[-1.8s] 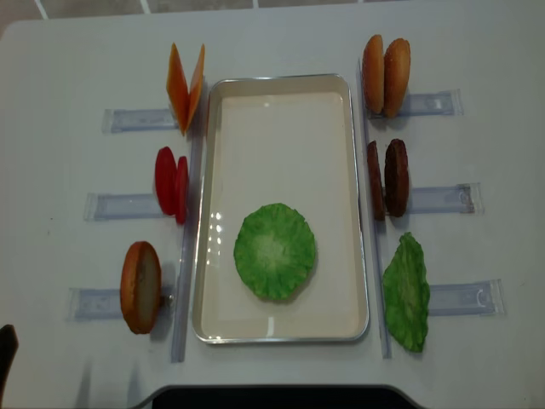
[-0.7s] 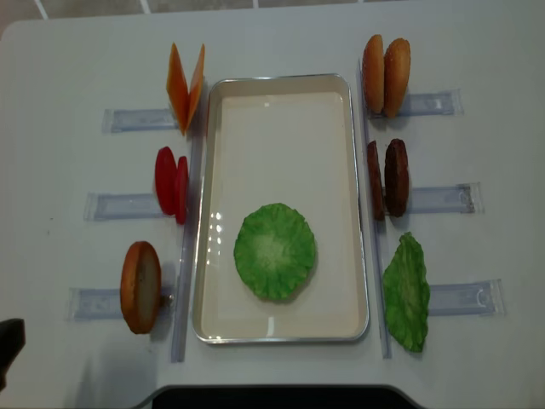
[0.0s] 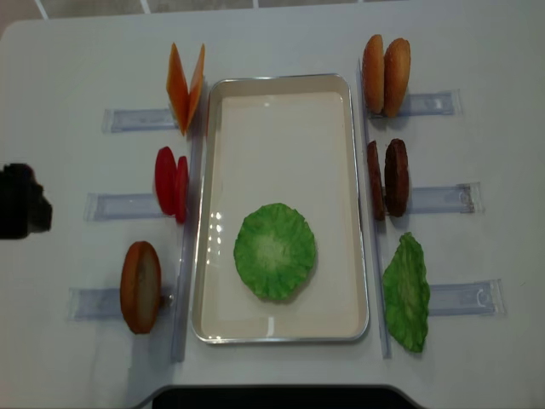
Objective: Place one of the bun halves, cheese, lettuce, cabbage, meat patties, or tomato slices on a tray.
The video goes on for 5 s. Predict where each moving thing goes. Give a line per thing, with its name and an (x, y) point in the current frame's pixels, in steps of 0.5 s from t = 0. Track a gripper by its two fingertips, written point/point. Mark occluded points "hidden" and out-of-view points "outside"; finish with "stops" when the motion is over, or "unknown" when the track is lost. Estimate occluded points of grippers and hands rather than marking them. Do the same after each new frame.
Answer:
red tomato slice: (181, 190) (181, 190) (181, 190) (181, 190) (181, 190) (181, 190) (181, 190) (181, 190) (180, 190) (191, 193) (209, 199)
black robot gripper: (0, 228)/(44, 228) (32, 158)/(86, 158) (66, 142)/(115, 137) (116, 142)/(166, 136) (162, 159)/(210, 162) (161, 171)/(209, 174) (162, 180)/(209, 186) (167, 187)/(206, 193) (173, 186)/(193, 192) (187, 188)/(195, 192) (204, 196)/(211, 197)

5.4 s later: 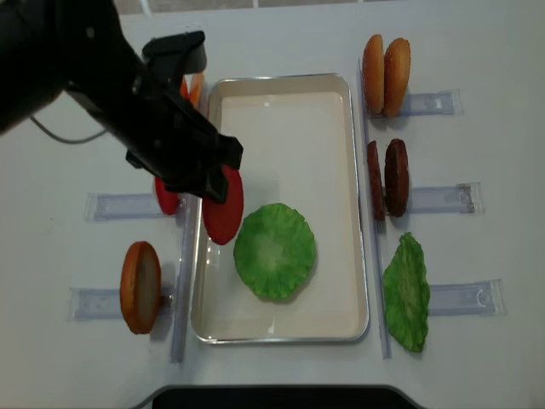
red tomato slice: (222, 204) (250, 227) (267, 224) (280, 234) (287, 243) (285, 248) (281, 249) (277, 251) (275, 255) stops
black robot gripper: (216, 201)/(223, 201) (243, 226)/(249, 224) (262, 223)/(267, 222) (275, 231)/(280, 229) (281, 239)/(287, 237) (279, 244)/(284, 242) (275, 245)/(280, 242) (264, 227)/(274, 224) (225, 184)/(243, 183) (120, 149)/(154, 151) (19, 200)/(76, 203)

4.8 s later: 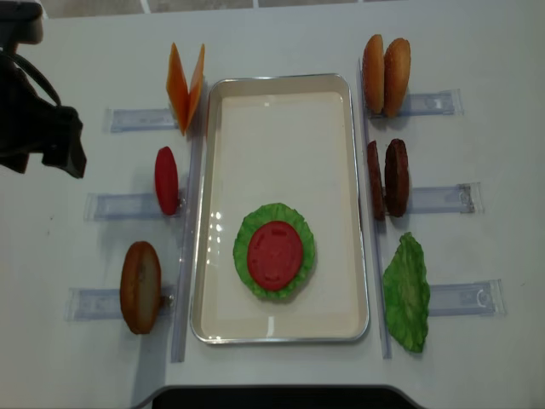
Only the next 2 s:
black robot gripper: (22, 173)/(81, 177) (14, 257)/(67, 258) (4, 317)/(52, 314) (2, 323)/(36, 319) (1, 329)/(21, 325)

